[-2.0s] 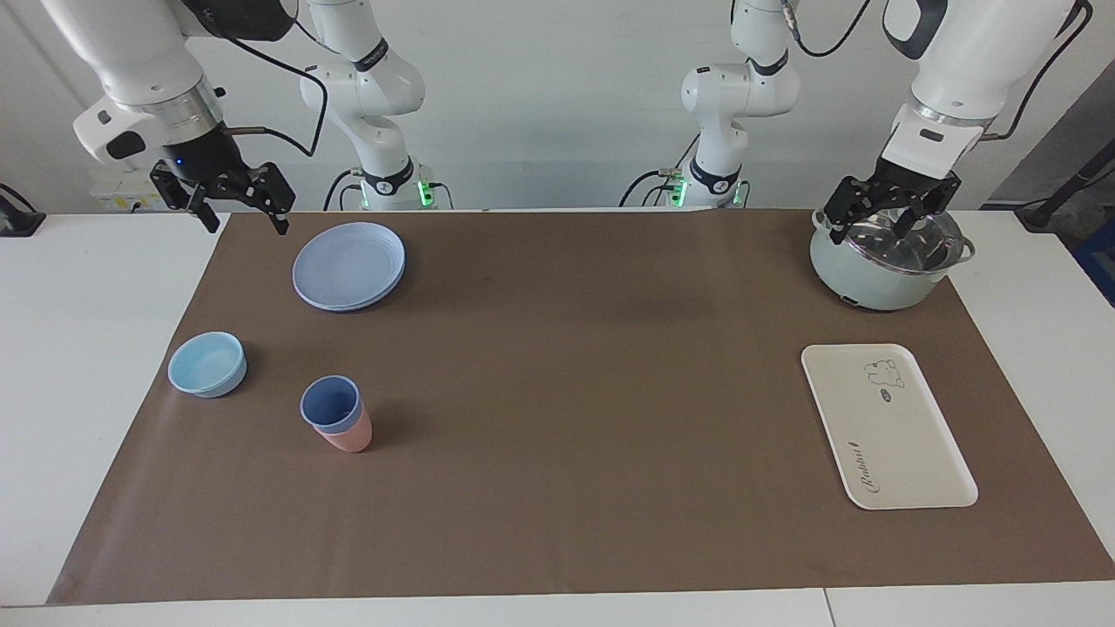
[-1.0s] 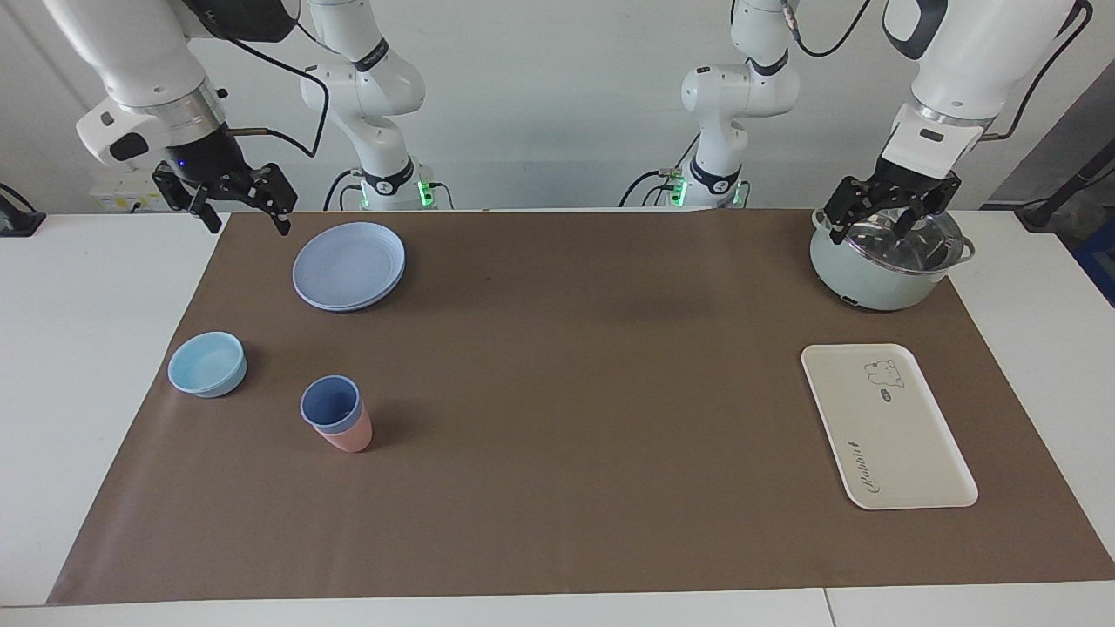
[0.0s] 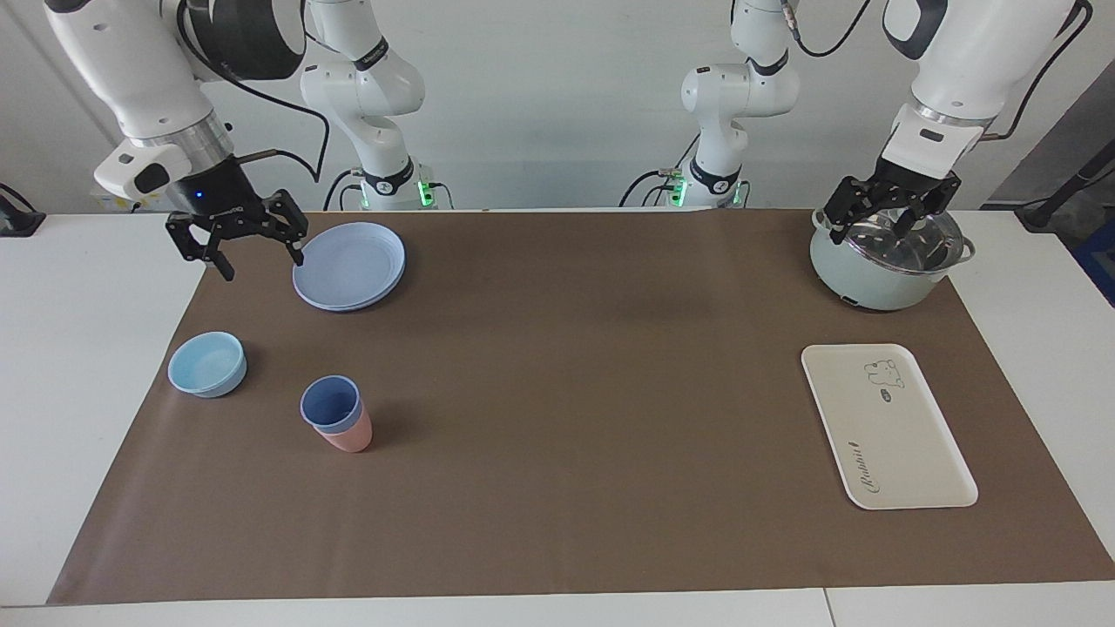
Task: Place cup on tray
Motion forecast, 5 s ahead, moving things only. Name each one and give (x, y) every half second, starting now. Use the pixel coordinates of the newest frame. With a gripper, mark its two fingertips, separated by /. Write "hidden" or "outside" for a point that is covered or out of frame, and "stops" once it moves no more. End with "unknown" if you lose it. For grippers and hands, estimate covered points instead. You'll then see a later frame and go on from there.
blue cup: (336, 411) (336, 411) (336, 411) (336, 411) (336, 411) (336, 411) (336, 411) (338, 411) (337, 413) (344, 411) (357, 383)
pink cup: (342, 421) (342, 421) (342, 421) (342, 421) (342, 421) (342, 421) (342, 421) (343, 421) (342, 423) (348, 417) (356, 384)
robot's right gripper: (233, 276)/(298, 263) (219, 345)/(278, 313) (240, 402)/(288, 361) (271, 422)/(312, 380) (301, 429)/(339, 388) (315, 433)/(354, 392) (320, 437)/(359, 396) (329, 440)/(369, 400) (330, 441)/(365, 407) (331, 443)/(371, 408) (345, 410)/(389, 375)

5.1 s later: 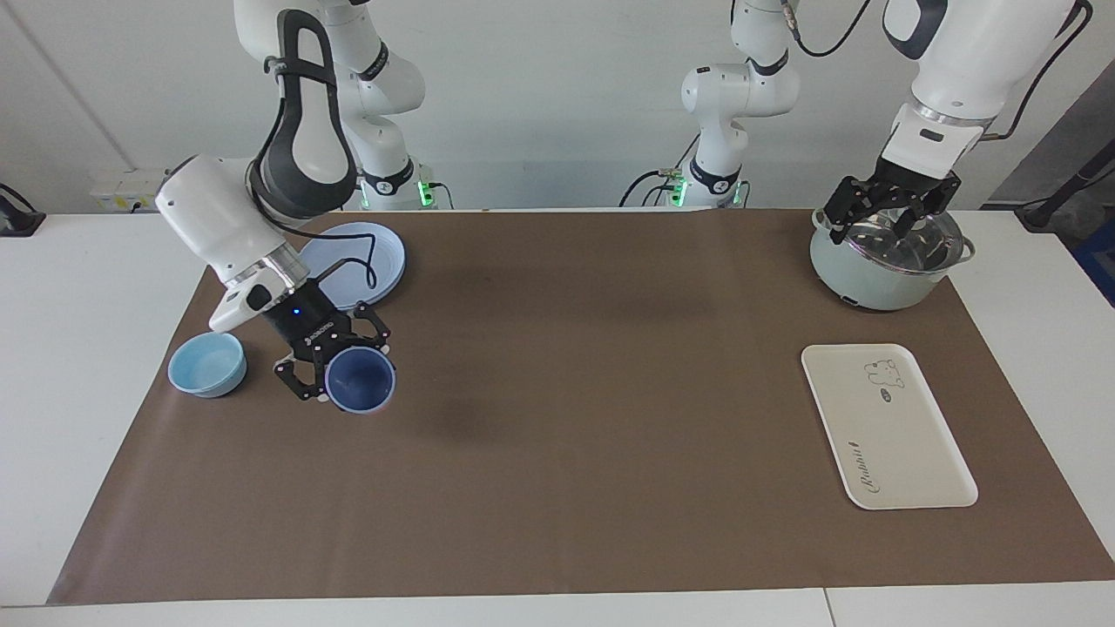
blue cup: (359, 380) (420, 369) (489, 354) (531, 338) (548, 331) (547, 333) (547, 331) (547, 328) (572, 338) (691, 372) (841, 391)
pink cup: (357, 380) (416, 367) (482, 351) (522, 337) (534, 329) (533, 329) (533, 331) (533, 333) (532, 335) (527, 339) (481, 358)
robot's left gripper: (839, 239)/(898, 233) (827, 237)/(887, 232) (779, 225)/(833, 227) (695, 278)/(729, 277) (594, 341)/(626, 332) (576, 344)/(608, 333) (554, 323)/(573, 319) (569, 324)/(571, 324) (585, 326)/(588, 326) (722, 367)/(724, 365) (884, 382)/(886, 381)
robot's right gripper: (347, 408)/(392, 373) (399, 391)/(445, 362) (458, 367)/(504, 347) (499, 350)/(542, 333) (517, 345)/(559, 328) (516, 346)/(557, 329) (515, 346)/(556, 330) (513, 347)/(554, 331) (512, 351)/(554, 335) (513, 351)/(555, 334) (449, 376)/(497, 360)

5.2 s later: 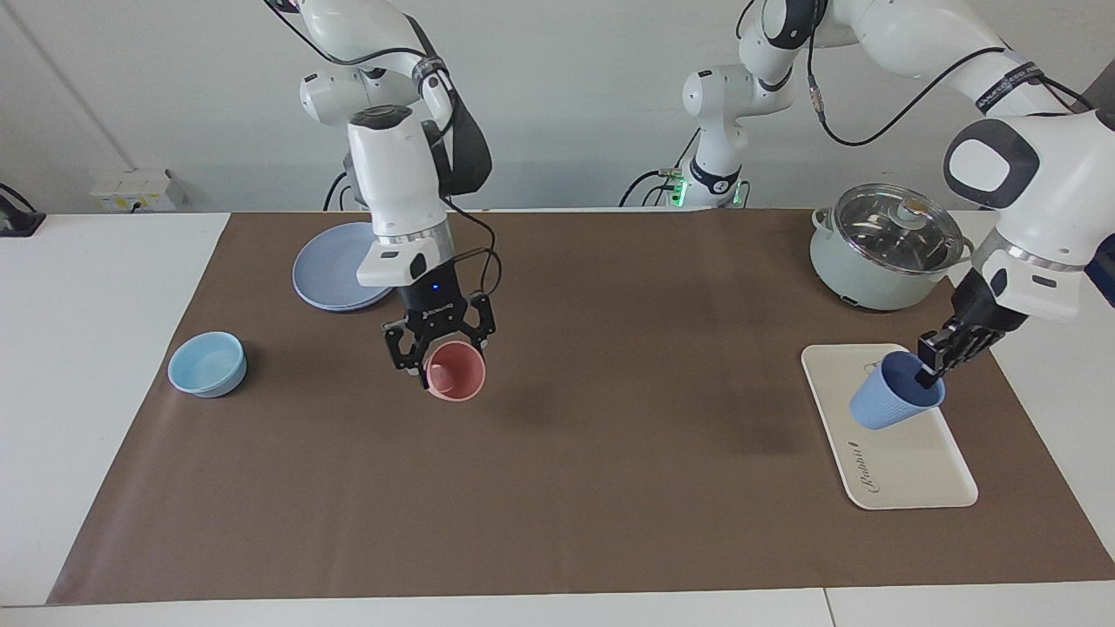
blue cup: (895, 392) (935, 373) (915, 387) stops
pink cup: (453, 369) (362, 392) (334, 413) (324, 421) stops
robot's left gripper: (929, 382)/(932, 381) (965, 365)/(968, 365) (944, 376)/(946, 376) (935, 380)/(961, 376) (938, 353)/(979, 351) (849, 327)/(901, 325) (828, 250)/(889, 250) (810, 224)/(871, 223) (821, 234)/(882, 232) stops
robot's right gripper: (426, 388)/(476, 367) (344, 414)/(395, 384) (316, 437)/(363, 404) (311, 440)/(356, 409) (307, 442)/(349, 410) (311, 443)/(351, 411) (312, 440)/(354, 407) (302, 431)/(355, 397) (301, 420)/(355, 386) (282, 407)/(341, 373) (260, 354)/(323, 328)

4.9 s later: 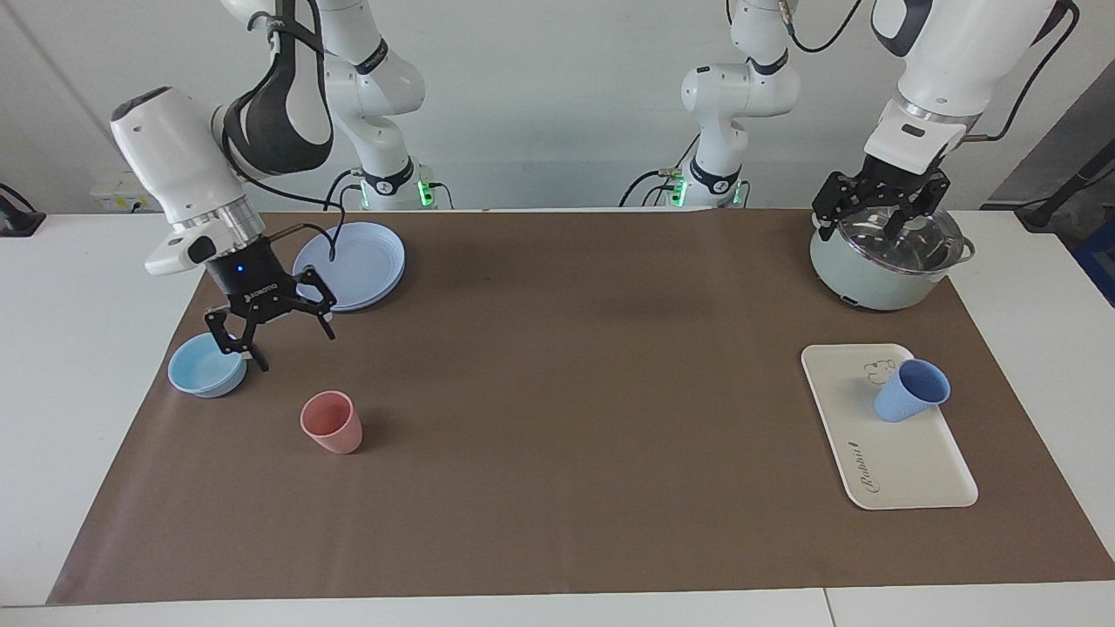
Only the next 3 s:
robot's right gripper: (268, 369)/(329, 340) (229, 297)/(296, 288) (216, 239)/(280, 241) (208, 243)/(272, 246) stops

